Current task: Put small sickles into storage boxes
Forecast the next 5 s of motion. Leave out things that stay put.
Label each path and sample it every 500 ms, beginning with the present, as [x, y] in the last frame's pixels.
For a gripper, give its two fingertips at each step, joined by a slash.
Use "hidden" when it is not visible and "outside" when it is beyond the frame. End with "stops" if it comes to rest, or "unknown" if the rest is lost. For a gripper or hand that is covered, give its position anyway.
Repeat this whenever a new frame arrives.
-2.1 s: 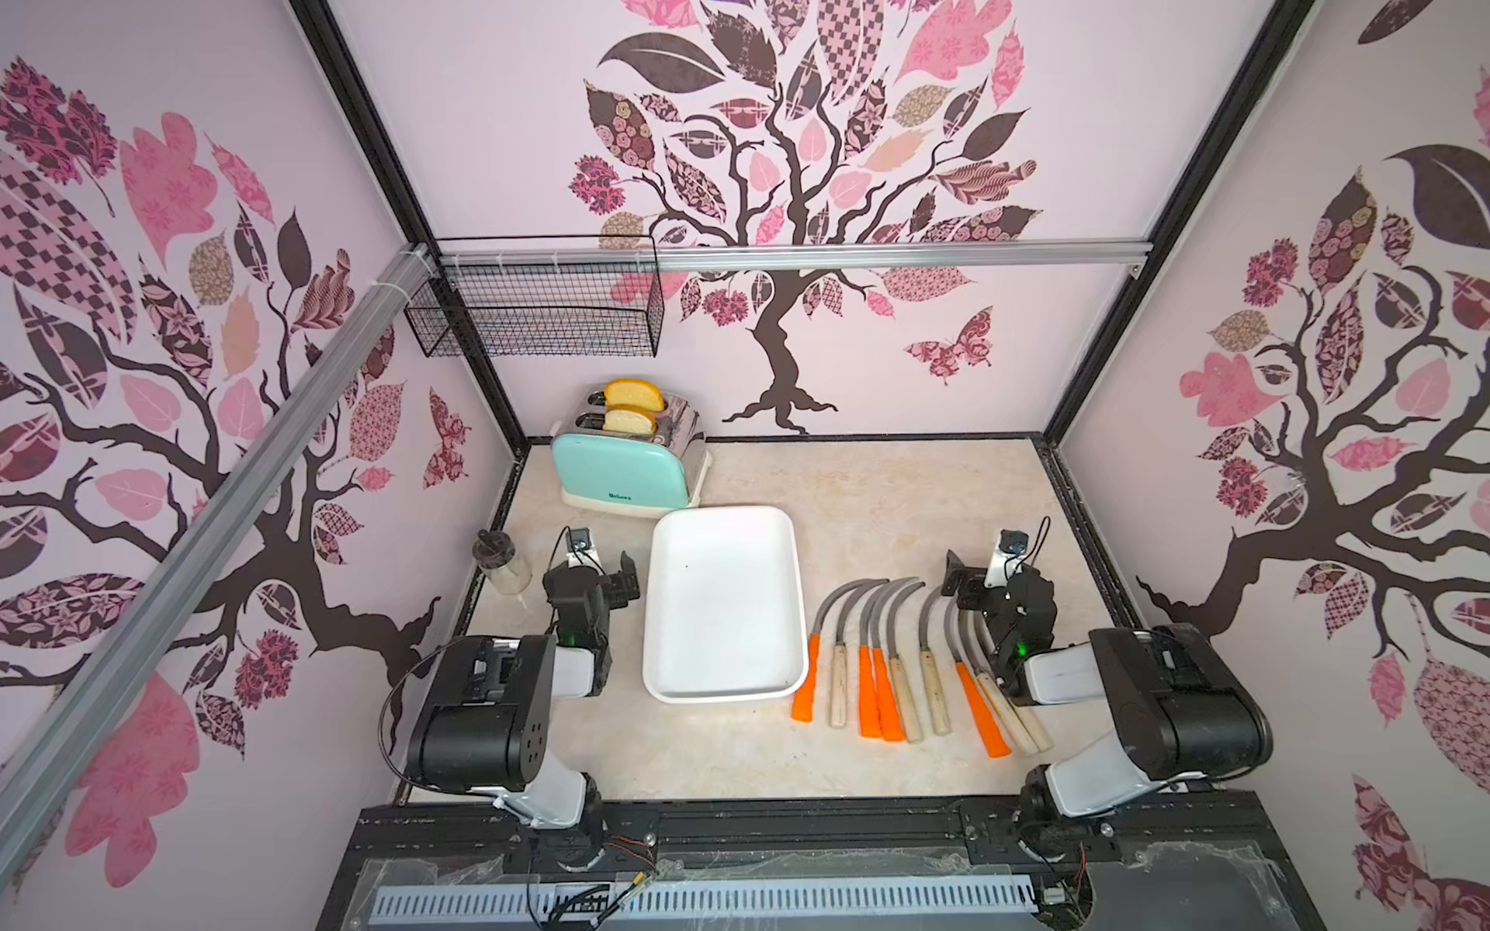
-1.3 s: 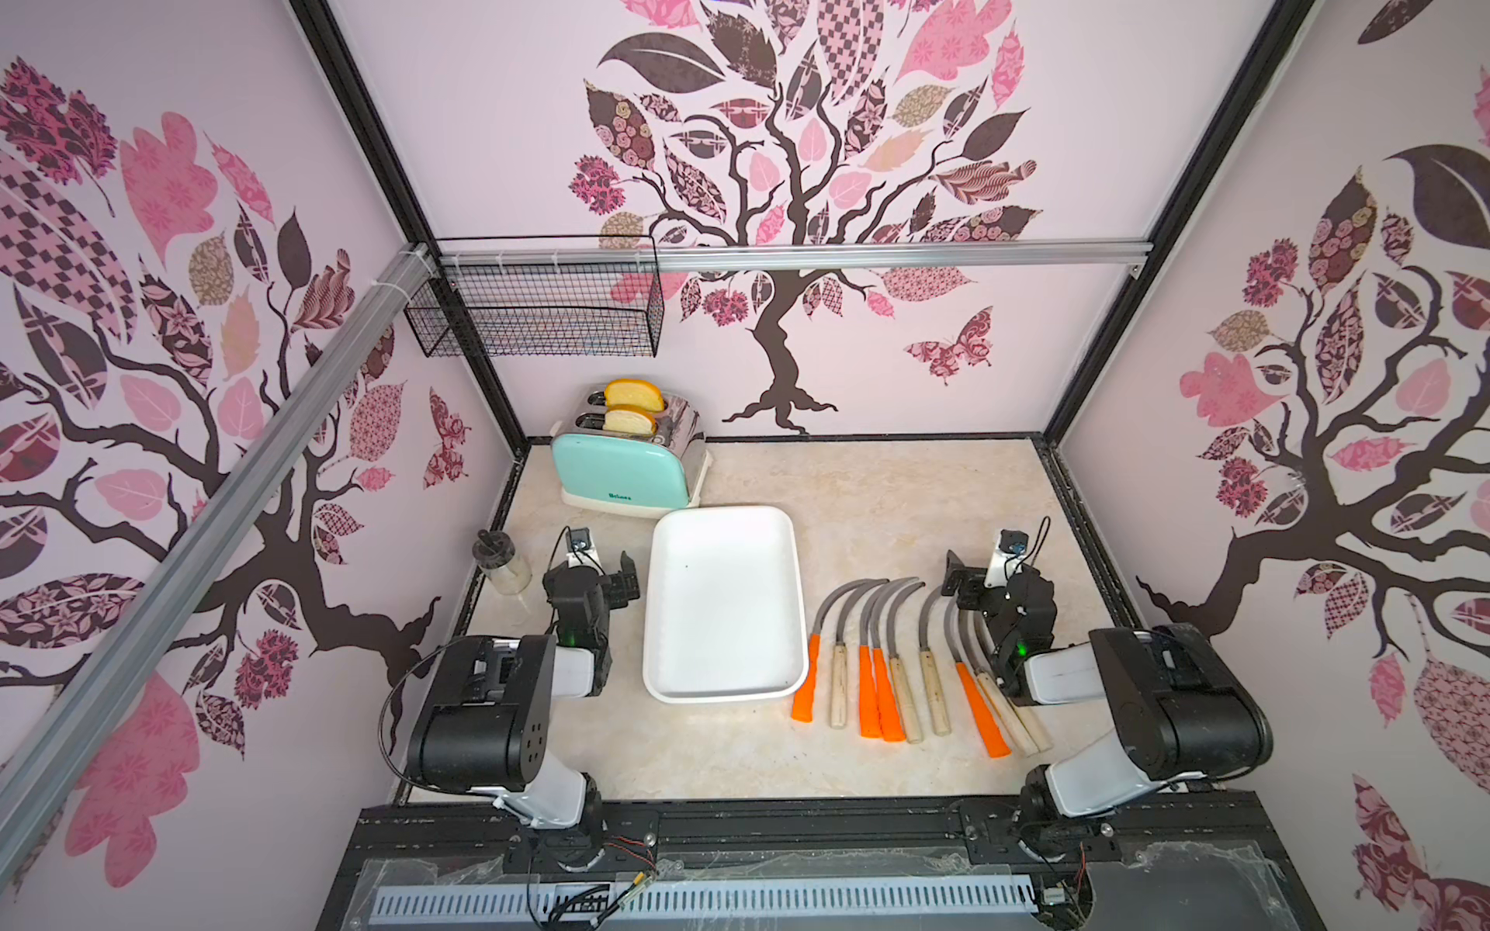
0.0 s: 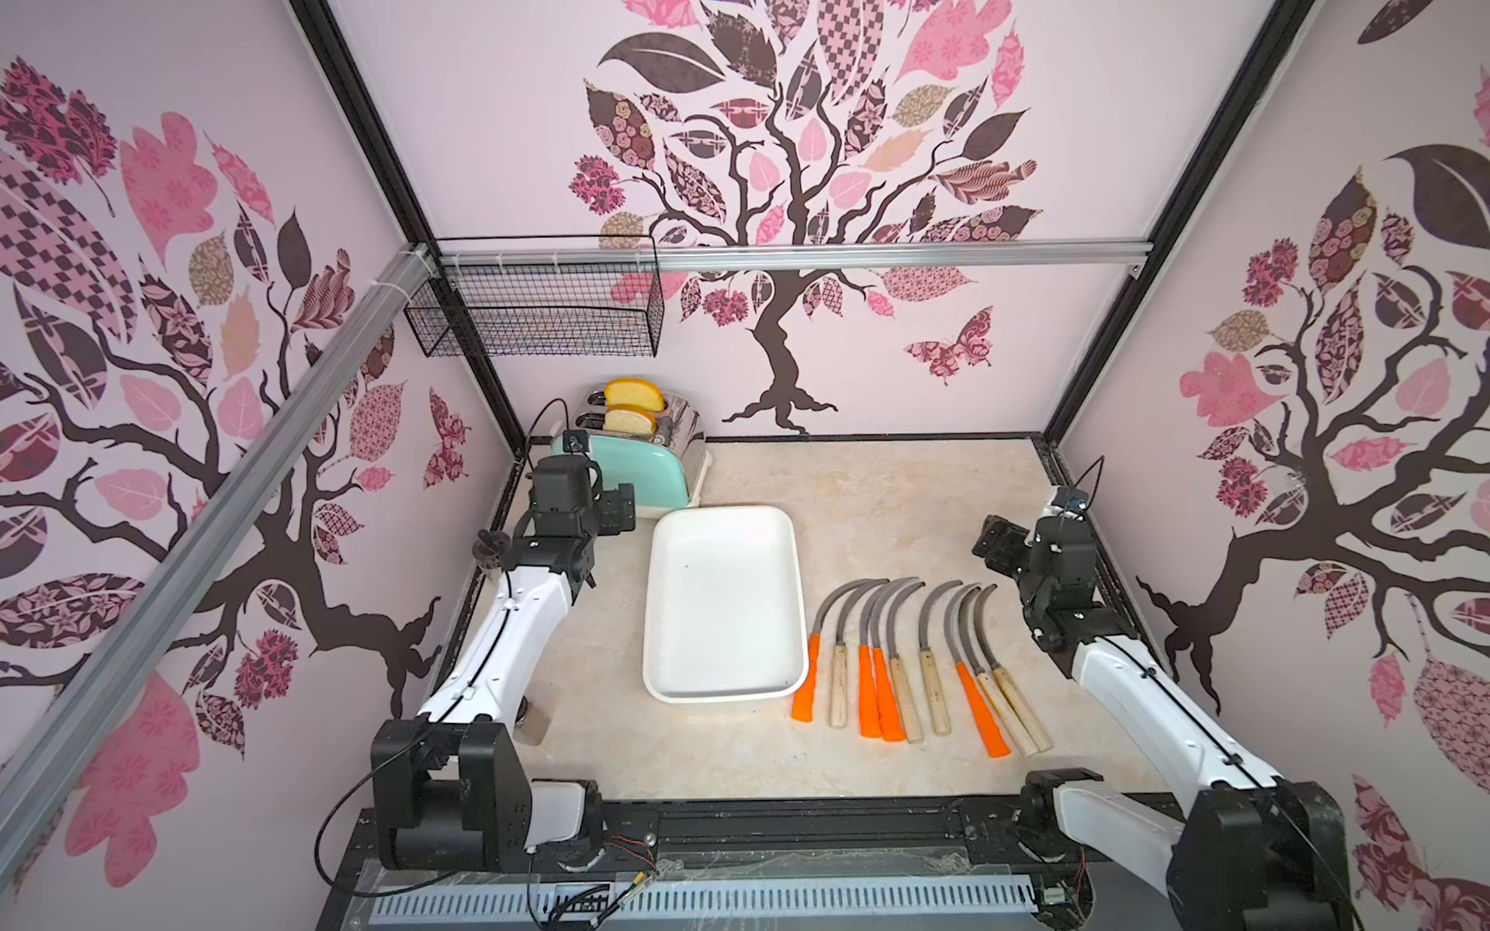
robot's left gripper: [559, 493]/[622, 491] [573, 504]/[636, 513] [587, 527]/[648, 537] [596, 536]/[654, 547] [597, 529]/[654, 543] [597, 513]/[654, 526] [599, 512]/[656, 525] [601, 514]/[657, 525] [602, 524]/[658, 534] [603, 537]/[659, 546] [602, 537]/[658, 546]
robot's right gripper: [988, 518]/[1038, 539] [949, 551]/[1004, 573] [920, 587]/[977, 603] [908, 624]/[964, 638] [910, 638]/[964, 652] [908, 601]/[967, 622] [901, 617]/[957, 630] [913, 642]/[964, 653] [919, 666]/[969, 675] [913, 673]/[955, 680] [917, 685]/[955, 692]

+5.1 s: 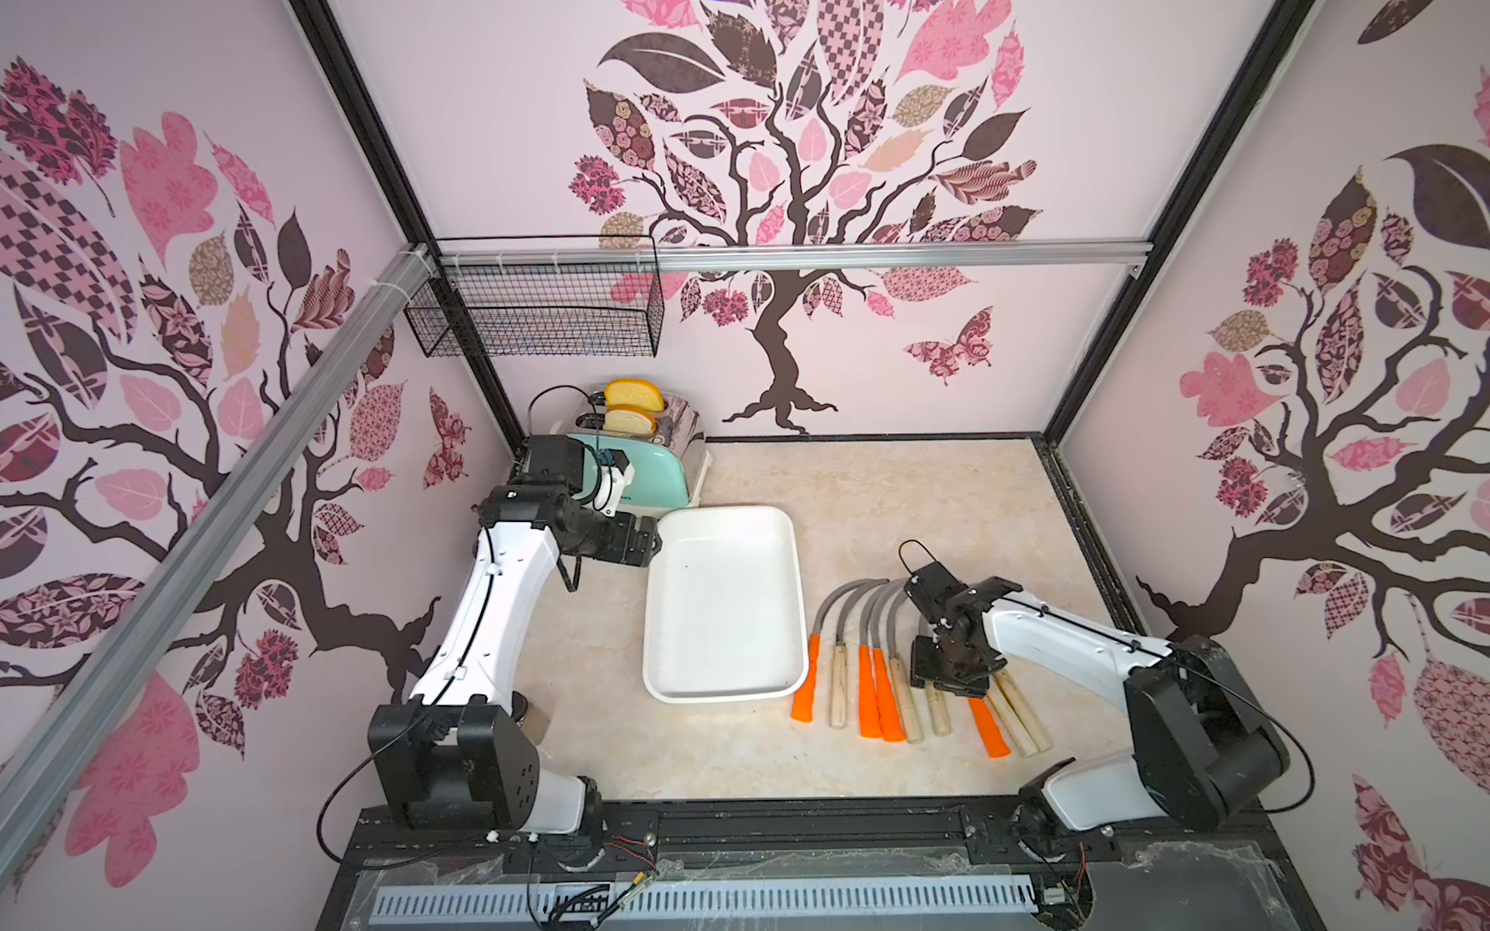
wooden-handled sickle: [934, 656] [934, 656] [934, 656] [934, 656] [934, 656] [933, 654] [930, 648] [928, 642] [928, 634] [927, 617] [919, 592]
robot's right gripper: [917, 685]/[954, 692] [916, 690]/[949, 696] [917, 692]/[948, 697] [919, 693]/[946, 697] [918, 692]/[941, 695] [917, 691]/[937, 693] [917, 689]/[933, 691] [913, 681]/[927, 682] [913, 670]/[927, 671] [912, 659]/[926, 659] [904, 625]/[919, 625]

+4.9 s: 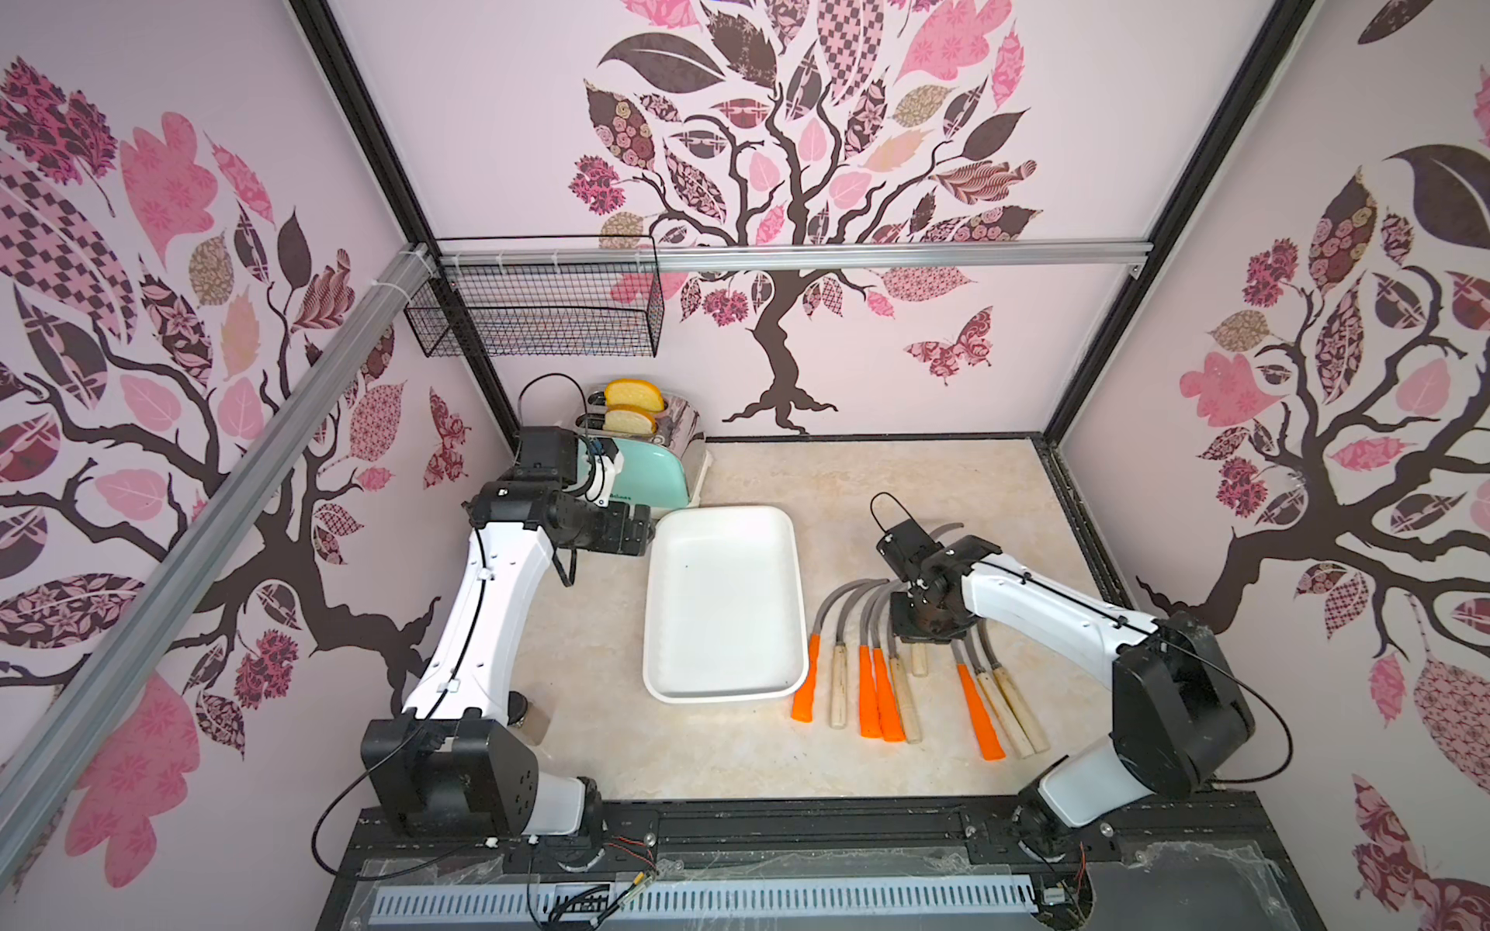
wooden-handled sickle: [924, 598] [899, 566] [817, 552] [757, 564] [722, 580] [710, 596] [701, 606] [695, 609] [689, 611] stops
robot's left gripper: [593, 527]/[651, 533] [590, 518]/[649, 522] [580, 515]/[642, 519] [567, 499]/[632, 502] stops
robot's right gripper: [908, 634]/[923, 635] [882, 594]/[897, 595] [800, 580]/[814, 579] [741, 595]/[754, 593] [707, 613]/[721, 611] [694, 632]/[707, 630] [689, 644]/[701, 642] [679, 641]/[692, 639] stops

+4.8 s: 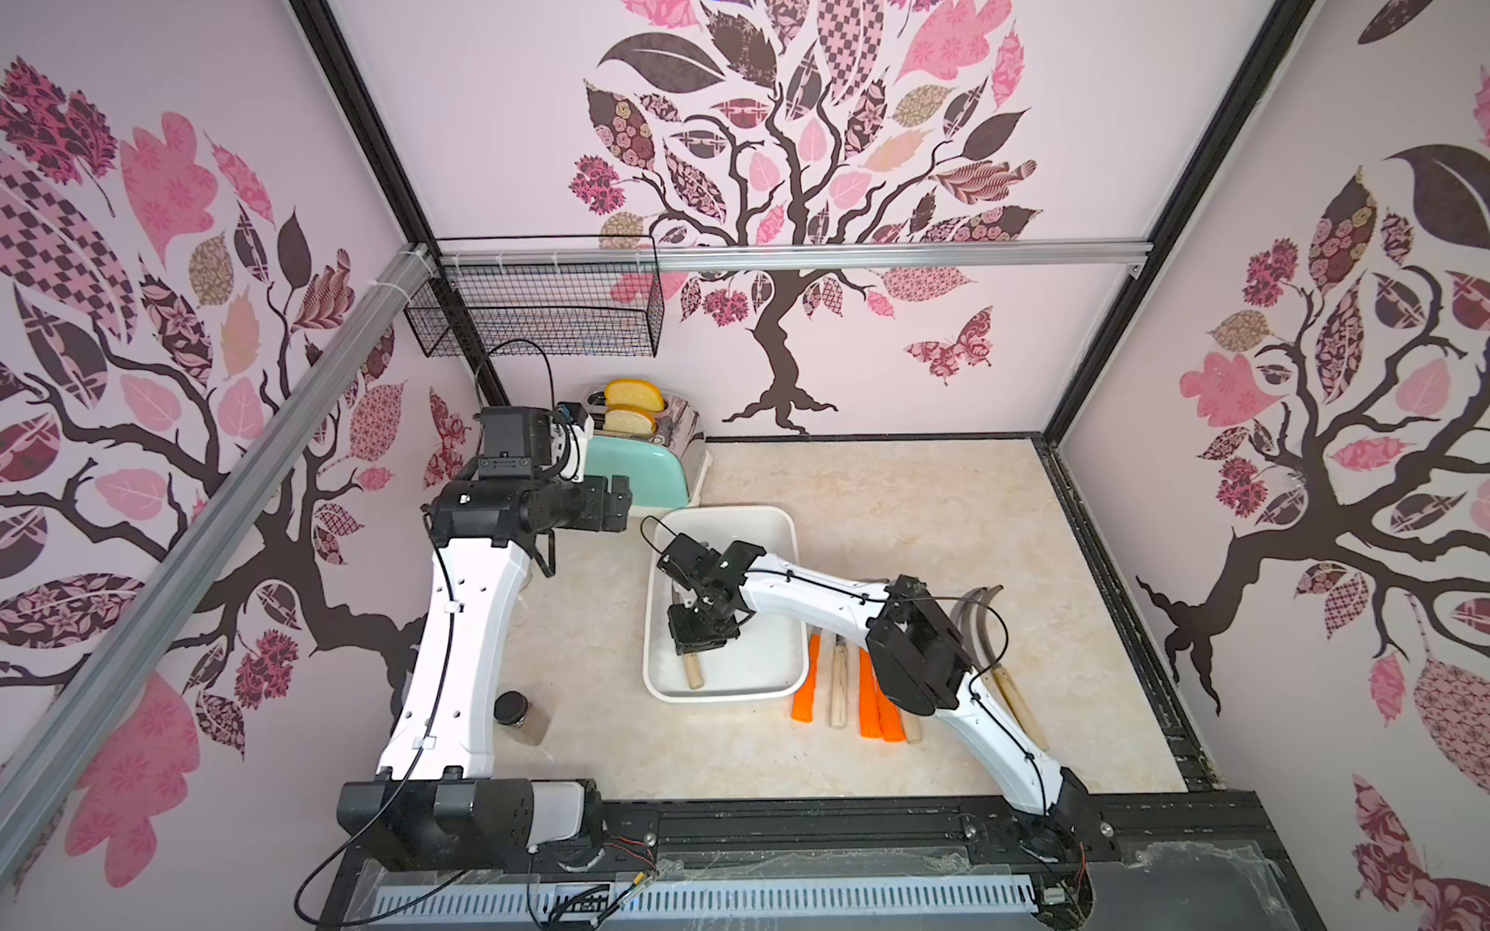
robot's left gripper: [561, 493]/[628, 498] [561, 493]/[628, 498] [561, 493]/[628, 498] [561, 492]/[627, 498] [545, 486]/[615, 487] [538, 483]/[608, 485] [557, 491]/[619, 495] [595, 497]/[654, 508] [610, 494]/[668, 507] [637, 490]/[691, 502] [639, 491]/[693, 502]
robot's right gripper: [678, 651]/[690, 649] [677, 651]/[689, 649] [676, 651]/[691, 649] [673, 650]/[693, 647] [677, 639]/[699, 634] [685, 601]/[708, 595] [742, 568]/[765, 564] [842, 551]/[890, 551] [918, 566]/[980, 579] [915, 599]/[975, 610] [909, 627]/[959, 636]

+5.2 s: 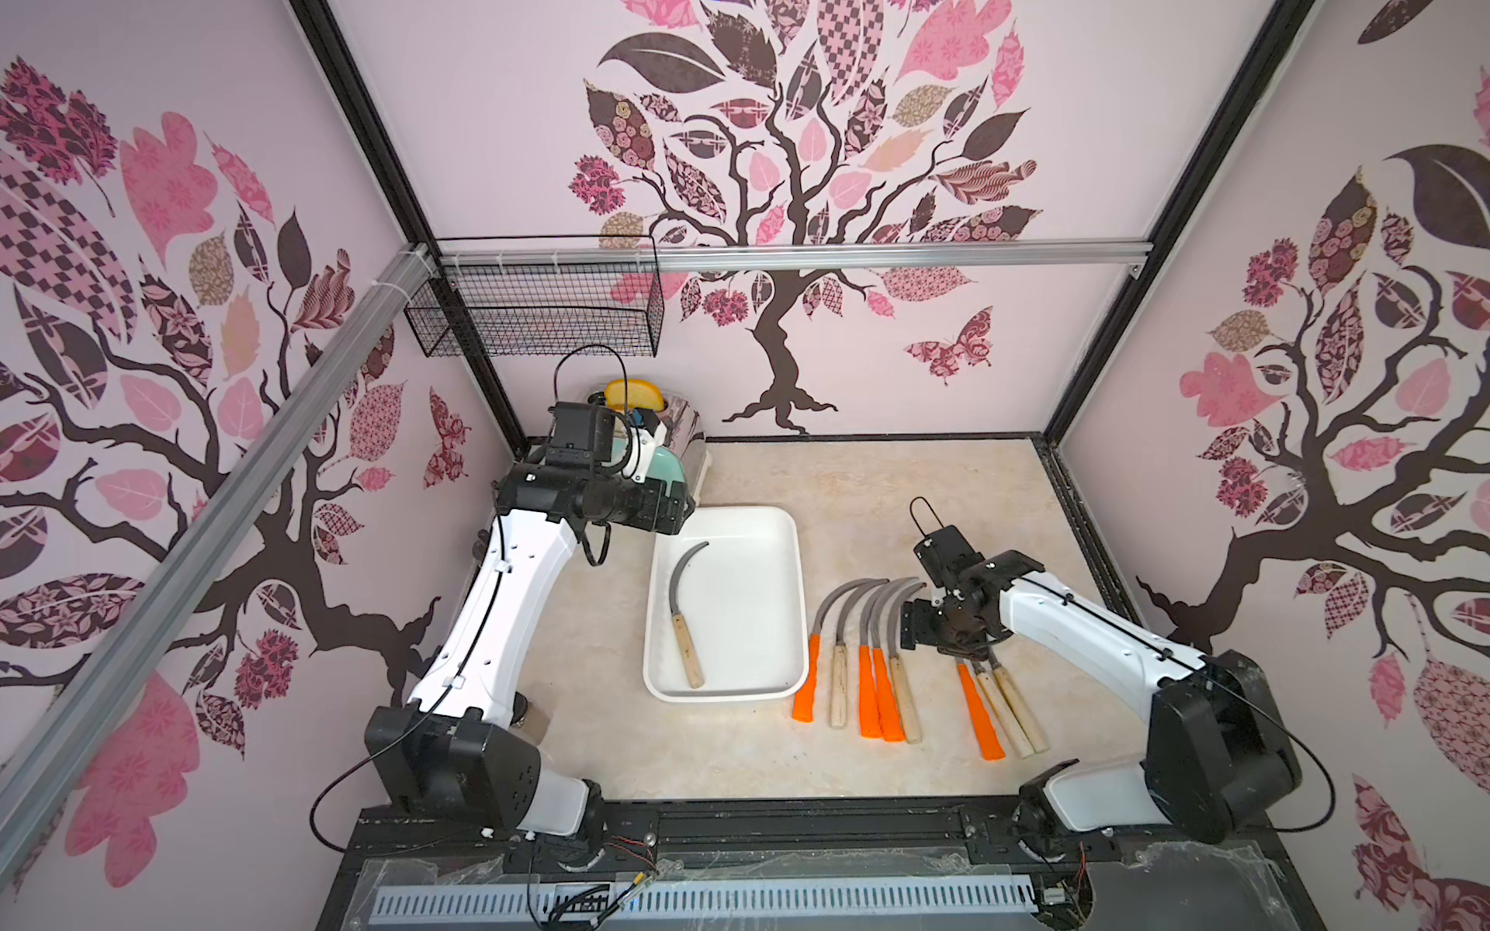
wooden-handled sickle: [901, 661] [901, 661] [901, 661] [901, 661] [901, 661] [908, 661] [913, 661] [912, 661] [908, 656] [896, 628] [882, 580]
robot's left gripper: [637, 494]/[691, 506] [637, 499]/[691, 512] [636, 502]/[690, 516] [635, 503]/[689, 517] [635, 503]/[689, 517] [635, 503]/[689, 518] [636, 505]/[690, 519] [638, 504]/[692, 518] [640, 510]/[694, 521] [647, 520]/[699, 529] [691, 539]/[736, 555]
robot's right gripper: [903, 642]/[950, 651] [895, 660]/[932, 666] [888, 672]/[923, 675] [888, 668]/[919, 671] [891, 668]/[917, 670] [896, 669]/[918, 671] [899, 670]/[917, 671] [901, 670]/[914, 671] [897, 664]/[910, 665] [890, 642]/[903, 643] [870, 581]/[882, 582]

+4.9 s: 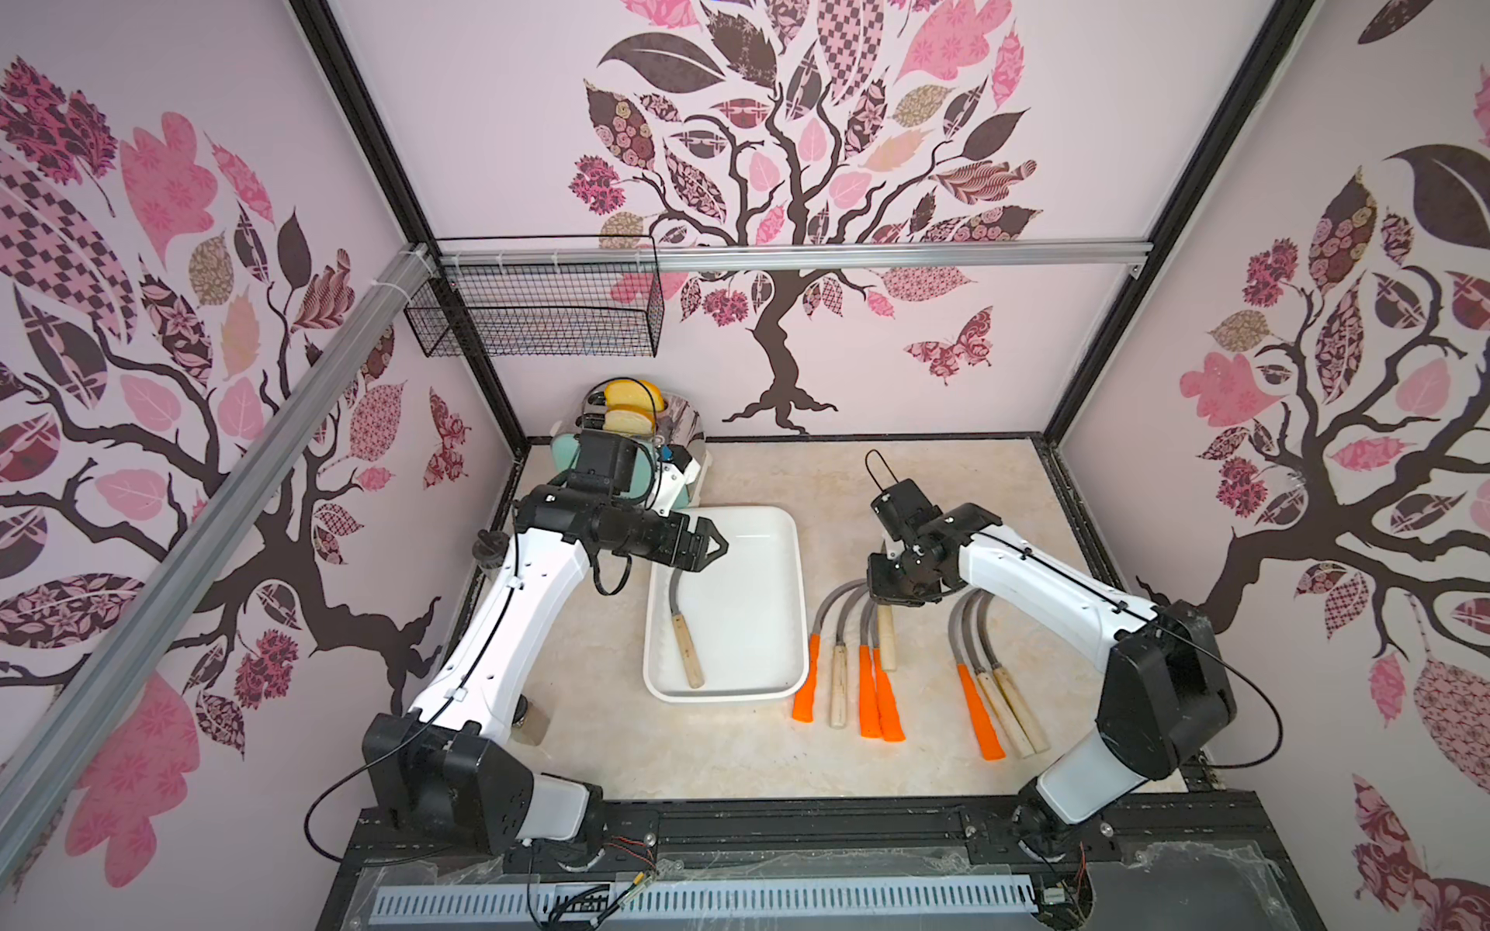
wooden-handled sickle: [887, 591] [863, 542] [843, 518] [828, 515] [796, 536] [773, 548] [752, 559] [735, 576] [722, 602] [711, 608] [705, 614]
robot's left gripper: [679, 536]/[725, 548] [721, 535]/[761, 553] [766, 542]/[805, 565] [744, 532]/[788, 556] [670, 522]/[716, 536] [652, 540]/[702, 548] [673, 567]/[713, 587] [657, 560]/[697, 575] [657, 554]/[697, 568] stops
robot's right gripper: [875, 595]/[888, 596] [847, 543]/[859, 545] [830, 507]/[842, 511] [819, 508]/[830, 512] [773, 542]/[784, 544] [744, 553]/[755, 555] [735, 561]/[746, 562] [719, 584]/[730, 585] [709, 609]/[720, 609] [699, 621]/[711, 620] [695, 627]/[706, 626]

